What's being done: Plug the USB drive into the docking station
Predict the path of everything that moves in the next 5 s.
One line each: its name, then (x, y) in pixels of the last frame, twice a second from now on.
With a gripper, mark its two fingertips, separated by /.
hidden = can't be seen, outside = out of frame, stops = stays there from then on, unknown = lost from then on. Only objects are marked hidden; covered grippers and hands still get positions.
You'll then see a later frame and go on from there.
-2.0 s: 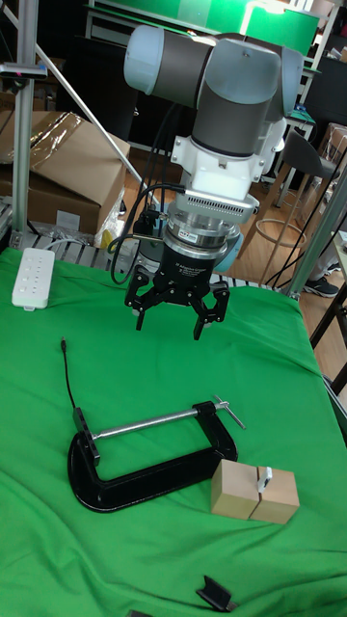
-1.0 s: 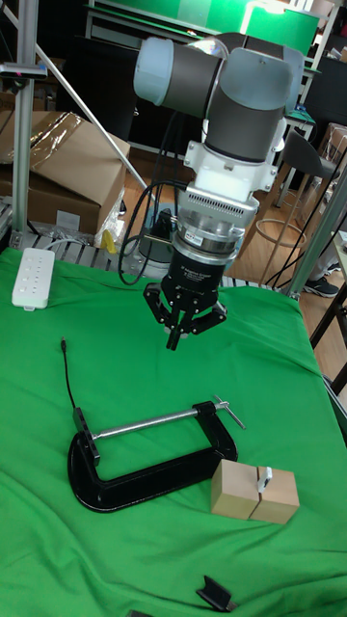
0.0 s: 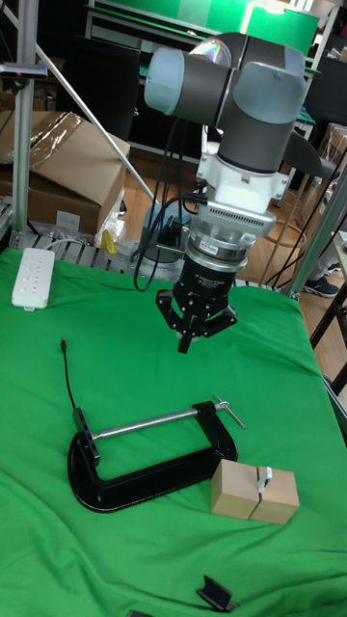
black two-finger gripper: (180, 351)/(184, 352) (188, 352)/(192, 353) (211, 375)/(216, 377) (224, 385)/(232, 387) (240, 396)/(250, 398) (256, 408)/(270, 411) (265, 417)/(286, 421) (263, 437)/(284, 441) (261, 457)/(283, 460) (259, 468)/(281, 471) (257, 473)/(279, 477)

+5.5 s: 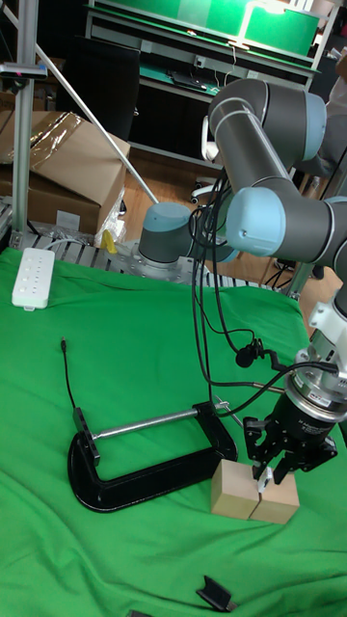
black two-finger gripper: (256, 479)/(277, 483) (256, 478)/(277, 483) (256, 476)/(278, 480) (255, 478)/(276, 481) (252, 481)/(272, 485) (252, 485)/(271, 489) (252, 487)/(270, 491) stops

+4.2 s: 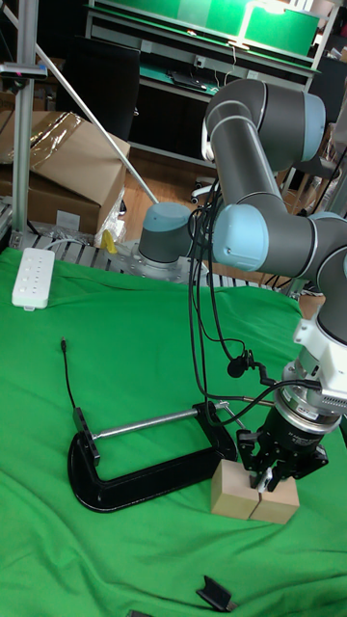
white USB drive: (265, 480) (265, 480) (265, 480) (265, 480) (265, 481) (265, 481) (266, 481) (266, 481) (265, 481) (269, 476) (274, 470)
black two-finger gripper: (253, 487)/(271, 491) (253, 487)/(269, 491) (253, 487)/(268, 491) (253, 488)/(268, 491) (254, 488)/(267, 491) (255, 489)/(267, 492) (256, 490)/(266, 493) (256, 491)/(266, 493) (255, 490)/(266, 493) (259, 485)/(270, 488) (265, 478)/(275, 481)

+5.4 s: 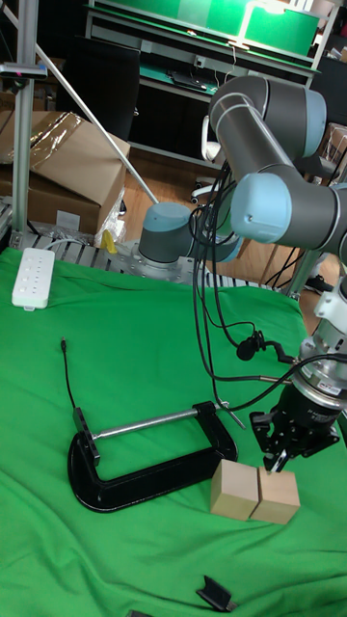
white USB drive: (278, 461) (269, 458) (261, 454) (223, 442) (197, 440) (157, 432) (122, 421) (109, 418) (101, 421) (100, 426) (98, 430)
black two-finger gripper: (268, 470)/(278, 472) (259, 465)/(269, 467) (251, 460)/(261, 462) (214, 449)/(223, 451) (187, 448)/(197, 449) (147, 441)/(158, 441) (113, 431)/(124, 432) (101, 429)/(112, 430) (93, 432)/(104, 432) (92, 437)/(102, 436) (91, 440)/(101, 439)

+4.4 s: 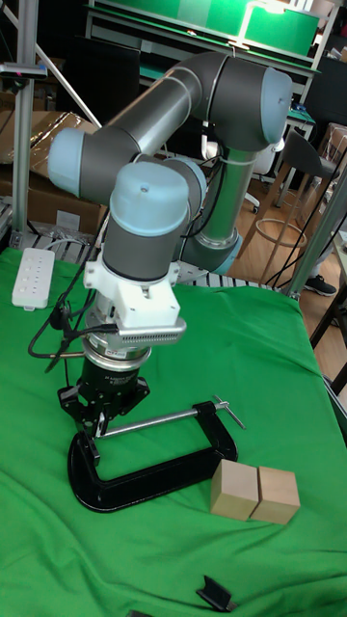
white USB drive: (100, 426) (99, 430) (98, 434) (97, 435) (97, 434) (97, 435) stops
black two-finger gripper: (92, 436)/(102, 435) (91, 440)/(102, 438) (90, 443)/(101, 442) (90, 444)/(100, 443) (90, 443)/(100, 442) (90, 444)/(100, 443) stops

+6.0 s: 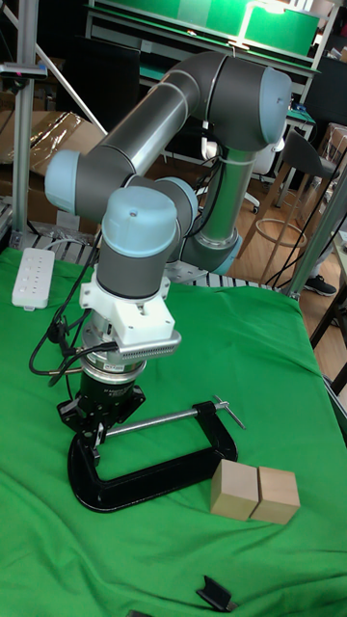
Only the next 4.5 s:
black two-finger gripper: (92, 446)/(102, 444) (92, 446)/(102, 444) (92, 447)/(102, 445) (90, 449)/(101, 447) (90, 450)/(101, 448) (89, 449)/(99, 448) (85, 448)/(100, 446) (82, 446)/(102, 441) (84, 438)/(103, 432) (91, 422)/(106, 418)

